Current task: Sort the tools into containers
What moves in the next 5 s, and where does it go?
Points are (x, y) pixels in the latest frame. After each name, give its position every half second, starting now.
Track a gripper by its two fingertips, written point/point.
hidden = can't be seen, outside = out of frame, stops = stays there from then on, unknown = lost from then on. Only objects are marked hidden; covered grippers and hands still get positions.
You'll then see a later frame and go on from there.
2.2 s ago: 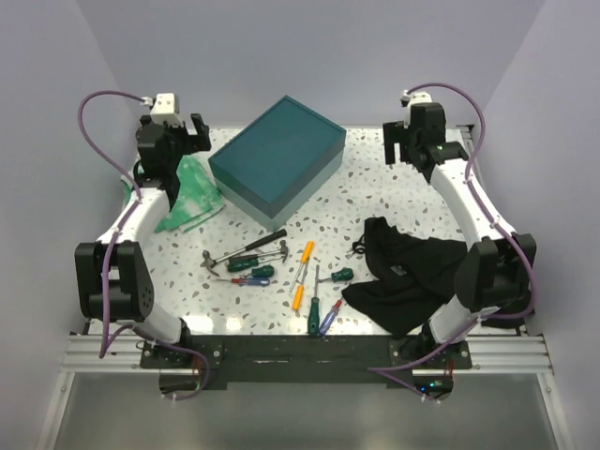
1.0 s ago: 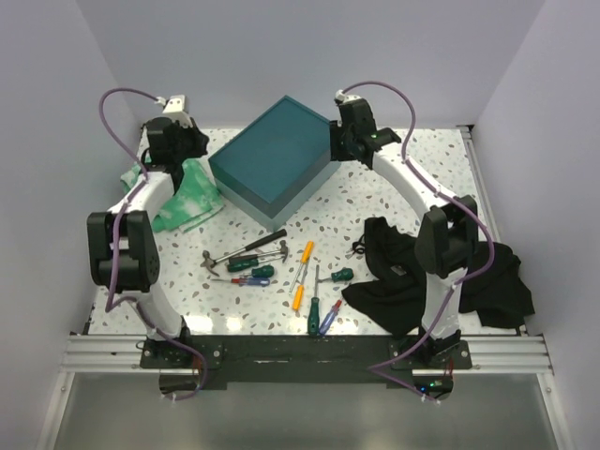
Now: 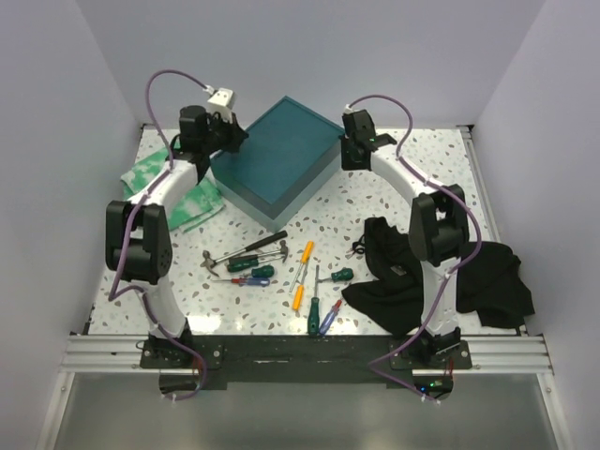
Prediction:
teal drawer cabinet: (277, 161) (278, 163) (290, 170) (313, 182) (320, 182) (319, 180) (318, 179) (324, 176) (333, 171) (334, 167) (330, 166)
blue and red screwdriver: (243, 281) (243, 281) (243, 281) (243, 282) (242, 287) (239, 296) (238, 305) stops
robot's left gripper: (246, 133)/(246, 133) (216, 136)/(216, 136) (249, 146)/(249, 146) (281, 156)/(281, 156) (283, 158)/(283, 158) (256, 151)/(256, 151) (252, 202)/(252, 202) (278, 215)/(278, 215) (290, 188)/(290, 188) (292, 180)/(293, 183) (254, 159)/(273, 168)
robot's right gripper: (348, 166)/(350, 166) (343, 152)/(344, 152) (349, 149)/(350, 149) (361, 148)/(363, 148) (353, 141)/(360, 141) (345, 128)/(355, 129) (369, 116)/(385, 115) (355, 145)/(367, 144) (354, 127)/(367, 127) (353, 112)/(369, 111) (343, 105)/(367, 101)

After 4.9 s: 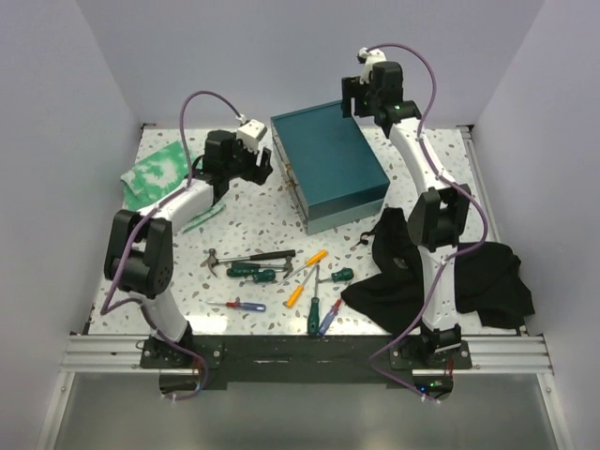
clear plastic drawer: (326, 178) (326, 178) (326, 178) (301, 185) (270, 193) stops
large claw hammer: (247, 259) (247, 259) (247, 259) (247, 259) (247, 259) (247, 259) (247, 259) (247, 259) (242, 258) (225, 241) (222, 187)
robot's left gripper: (253, 159)/(271, 169) (266, 180)/(282, 177) (271, 181)/(287, 178) (242, 187)/(262, 186) (213, 196)/(233, 196) (216, 159)/(235, 175) (227, 229)/(230, 246) (226, 251)/(227, 262) (227, 260)/(227, 260) (200, 248)/(200, 249) (199, 199)/(200, 200)
robot's right gripper: (344, 106)/(367, 101) (345, 118)/(369, 114) (345, 125)/(369, 121) (345, 128)/(369, 124) stops

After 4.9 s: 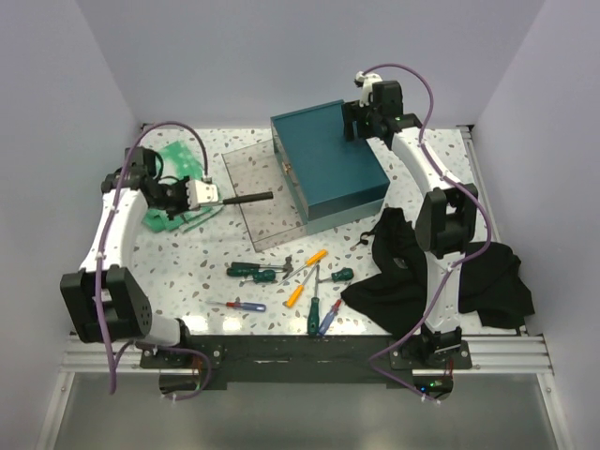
large claw hammer: (221, 202) (223, 144) (243, 148) (259, 161) (266, 178) (271, 192) stops
robot's left gripper: (200, 206)/(200, 207) (207, 163)/(208, 163) (237, 174)/(237, 174) (256, 181)/(257, 181) (261, 192)/(266, 188) (246, 170)/(253, 176) (231, 233)/(233, 235) (229, 265)/(230, 265) (235, 266)/(237, 275) (238, 259)/(239, 269) (248, 259)/(248, 268)
robot's right gripper: (345, 133)/(370, 126) (346, 133)/(370, 127) (346, 133)/(370, 127) (346, 134)/(370, 128) (346, 135)/(371, 129) (348, 141)/(372, 133) (344, 141)/(369, 135) (351, 143)/(377, 136) (351, 151)/(377, 144) (352, 151)/(378, 144) (357, 150)/(383, 144)

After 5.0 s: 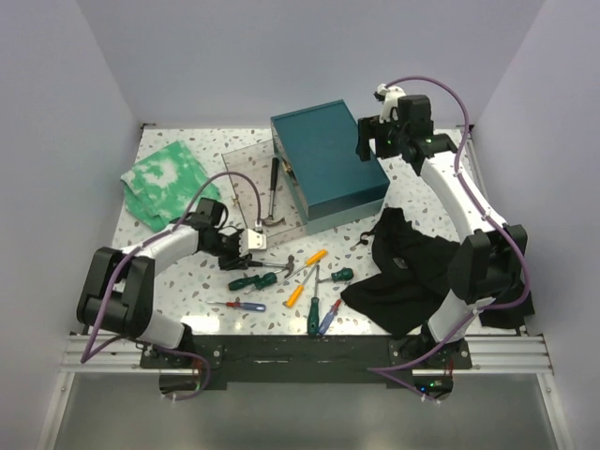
clear plastic drawer: (270, 193) (270, 193) (270, 193) (270, 193) (270, 193) (270, 193) (270, 193) (270, 193) (296, 187) (326, 178) (326, 178)
large claw hammer: (272, 193) (272, 193) (272, 193) (272, 193) (272, 193) (272, 193) (272, 193) (272, 193) (295, 187) hidden hidden
small claw hammer: (263, 264) (262, 265) (259, 260) (253, 215) (252, 172) (261, 192) (261, 196) (261, 196) (284, 189) hidden hidden
robot's left gripper: (248, 260)/(248, 267) (251, 264)/(250, 267) (244, 260)/(244, 261) (237, 222)/(238, 223) (244, 184)/(245, 184) (253, 187)/(261, 185) (238, 191)/(238, 191) (240, 216)/(240, 216) (269, 214)/(269, 214) (292, 191)/(292, 191) (288, 190)/(290, 191)

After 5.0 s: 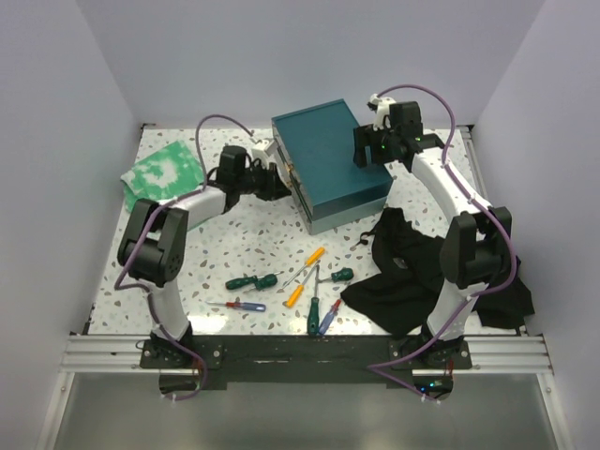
clear plastic drawer: (329, 163) (329, 163) (329, 163) (329, 163) (305, 170) (293, 173) (282, 175) stops
green screwdriver: (252, 279) (252, 279) (252, 279) (252, 279) (252, 279) (252, 279) (253, 275) (257, 245) (261, 214) (267, 158) (269, 172)
robot's left gripper: (288, 191)/(291, 192) (270, 156)/(283, 156) (274, 166)/(286, 164) (279, 169)/(290, 166) (240, 183)/(252, 179) (229, 178)/(246, 181) (234, 249)/(240, 266) (240, 273)/(242, 286) (246, 229)/(248, 238) (259, 170)/(267, 173) (260, 169)/(273, 167)

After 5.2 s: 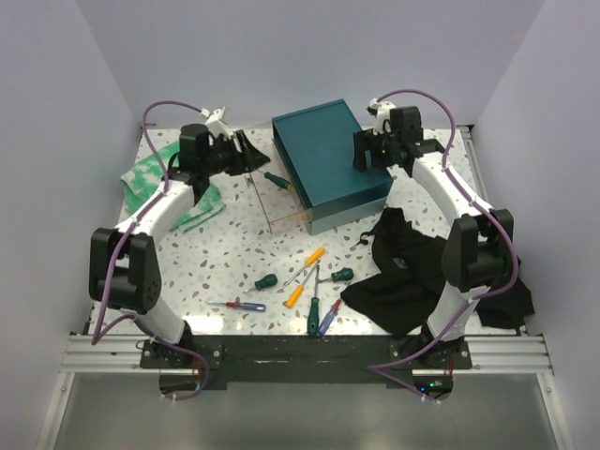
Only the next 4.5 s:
green screwdriver: (269, 176) (271, 175) (264, 180) (260, 182) stops
stubby green screwdriver: (262, 283) (262, 283) (263, 283) (265, 259) (266, 176) (272, 159) (285, 164) (277, 166) (268, 176) (268, 176)
blue and red screwdriver: (238, 306) (238, 306) (238, 306) (238, 306) (238, 306) (238, 306) (238, 306) (239, 304) (247, 269) (263, 187)
robot's left gripper: (257, 162)/(270, 160) (255, 222)/(262, 238) (263, 268)/(265, 286) (263, 272)/(264, 279) (267, 168)/(273, 173) (252, 162)/(268, 160) (255, 216)/(256, 238) (249, 290)/(238, 311) (244, 295)/(243, 297) (265, 178)/(267, 181)

